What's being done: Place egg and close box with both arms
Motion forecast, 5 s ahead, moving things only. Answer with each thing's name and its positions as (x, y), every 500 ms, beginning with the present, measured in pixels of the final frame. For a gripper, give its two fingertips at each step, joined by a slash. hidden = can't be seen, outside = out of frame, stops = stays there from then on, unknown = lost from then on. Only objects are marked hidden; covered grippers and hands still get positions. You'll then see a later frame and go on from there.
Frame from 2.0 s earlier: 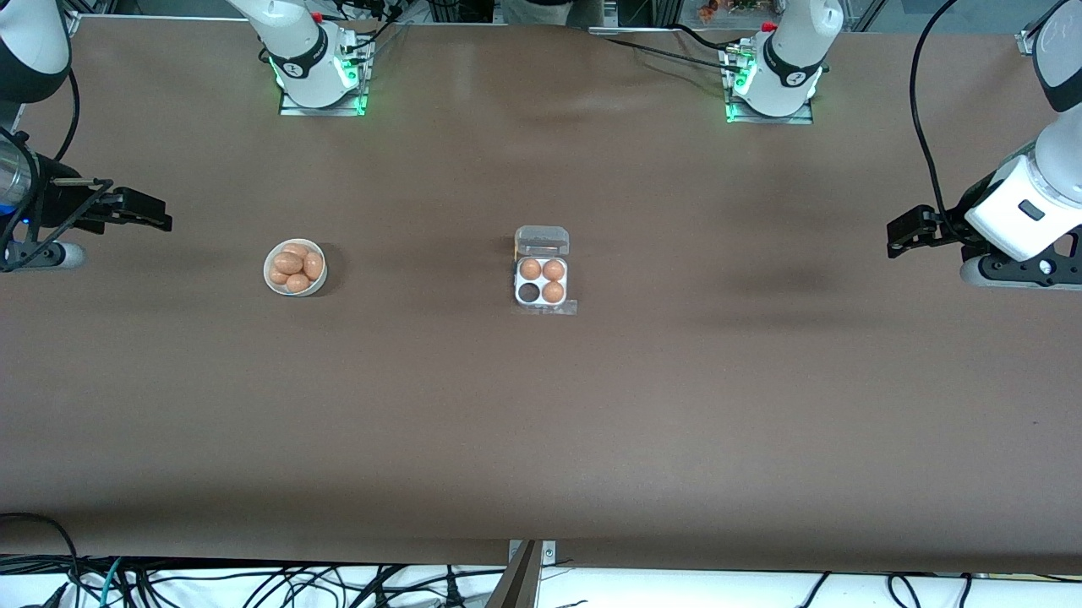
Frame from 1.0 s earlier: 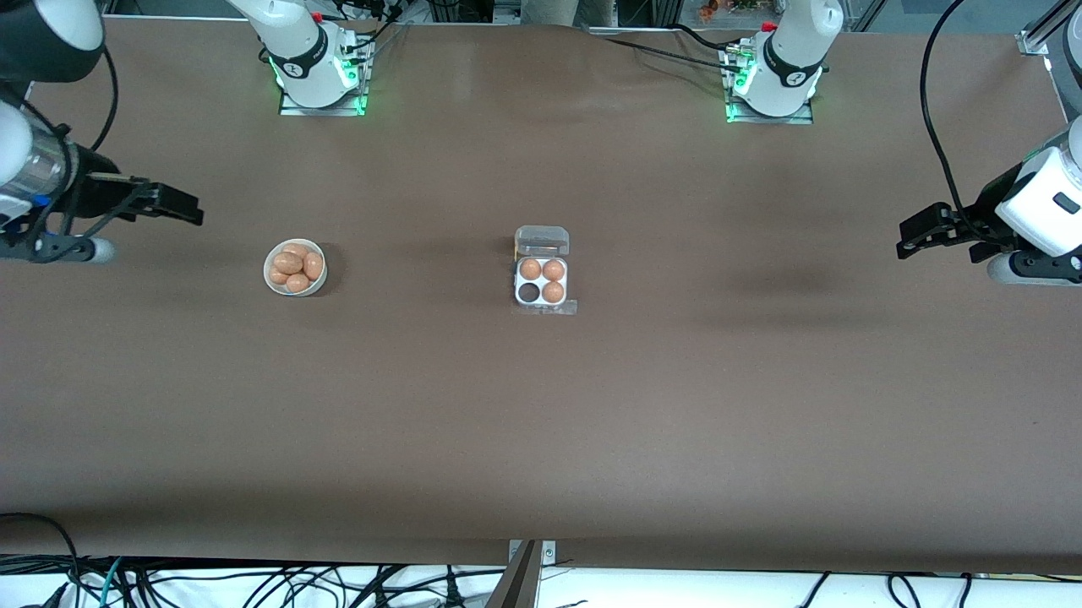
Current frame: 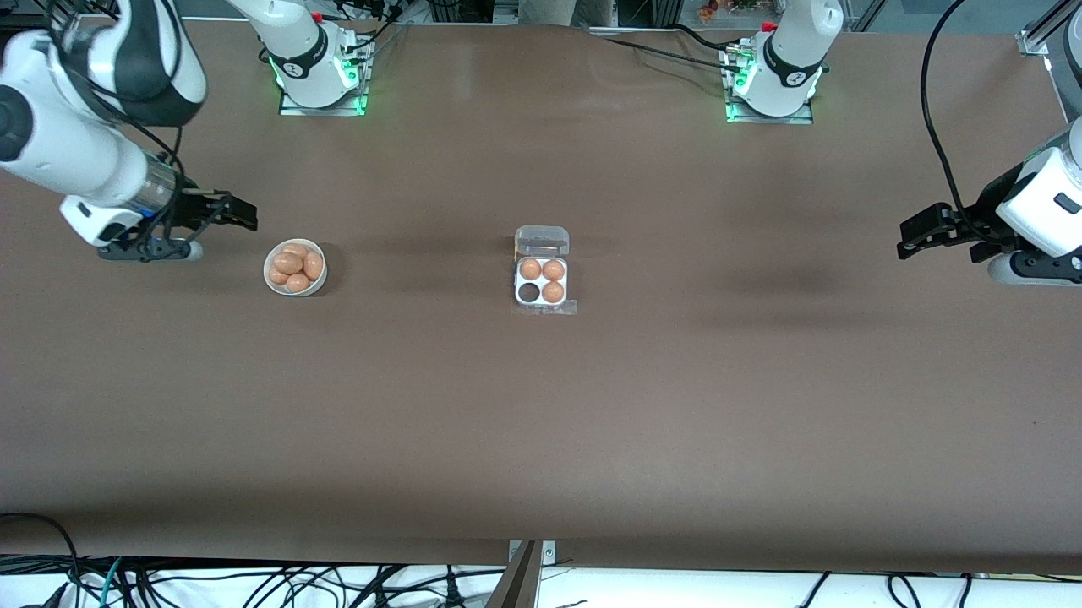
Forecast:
brown egg: (287, 263) (287, 263) (287, 263) (287, 263) (287, 263) (284, 265) (235, 244) (174, 221) (299, 240) (419, 262) hidden
robot's right gripper: (202, 227)/(253, 226) (237, 247)/(283, 244) (256, 259)/(300, 257) (261, 263)/(304, 261) (276, 265)/(297, 264) (274, 267)/(296, 266) (231, 248)/(257, 246) (166, 221)/(196, 220) (278, 238)/(307, 241) (408, 260)/(435, 264) (483, 266)/(508, 271)

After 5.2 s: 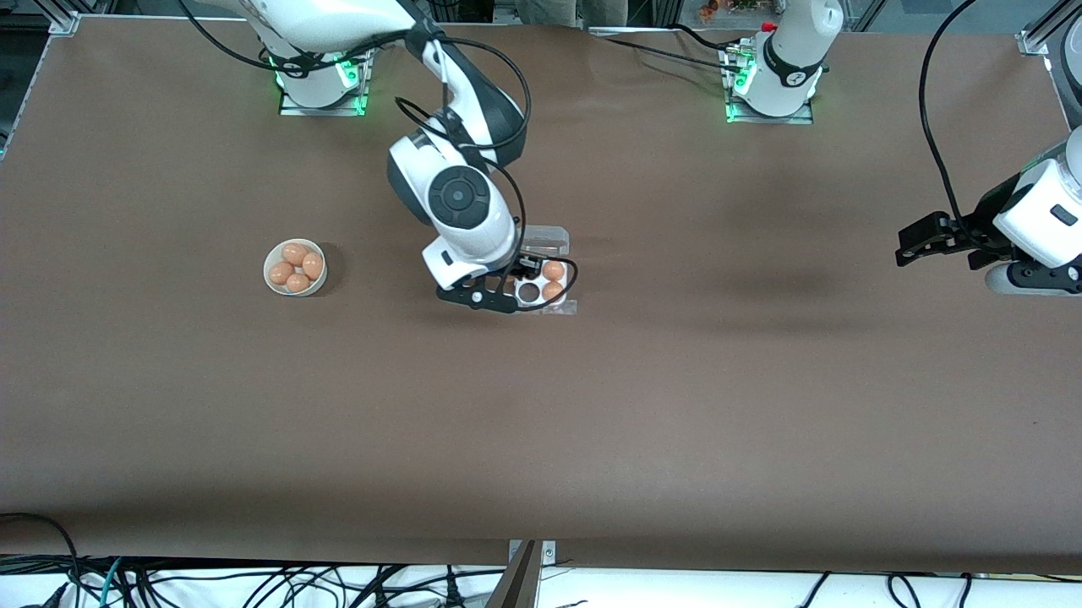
robot's left gripper: (901, 259)/(968, 261) (900, 260)/(967, 262) (896, 261)/(963, 263) (876, 260)/(943, 265) (789, 246)/(855, 251) (681, 226)/(739, 231) (615, 208)/(641, 208) (578, 204)/(582, 204) (560, 210)/(561, 210) (554, 235)/(556, 235) (591, 272)/(596, 271)
robot's right gripper: (494, 271)/(518, 275) (503, 282)/(526, 287) (513, 285)/(535, 290) (514, 289)/(536, 293) (504, 286)/(547, 296) (464, 282)/(511, 293) (343, 266)/(397, 273) (209, 232)/(266, 235) (139, 227)/(196, 229) (131, 226)/(188, 228) (141, 221)/(199, 219)

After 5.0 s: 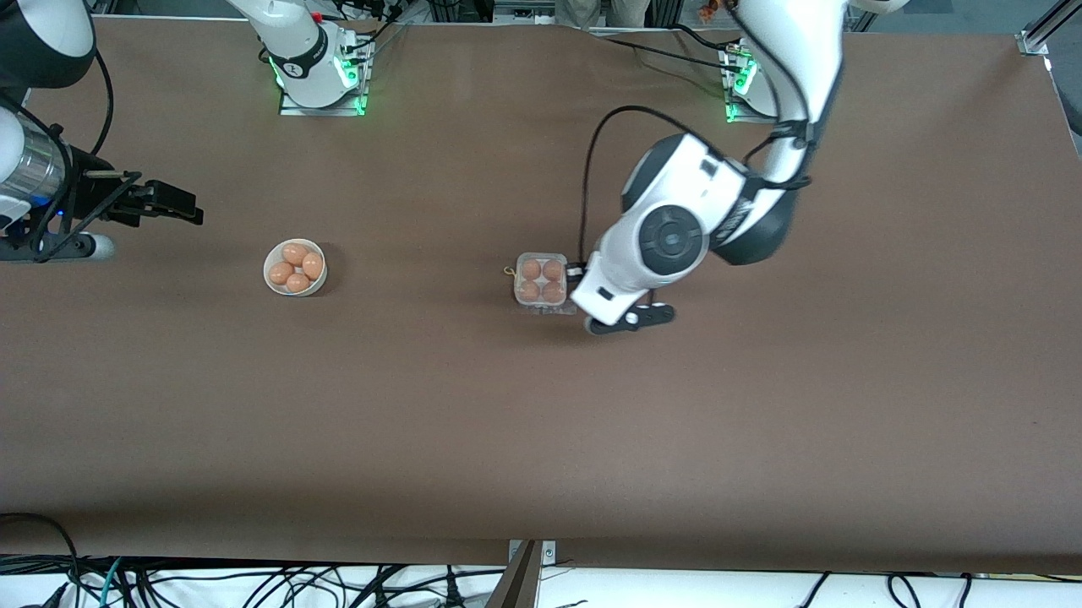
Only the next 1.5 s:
robot's left gripper: (593, 273)/(598, 272) (719, 324)/(765, 318) (784, 339)/(849, 330) (927, 304)/(999, 303)

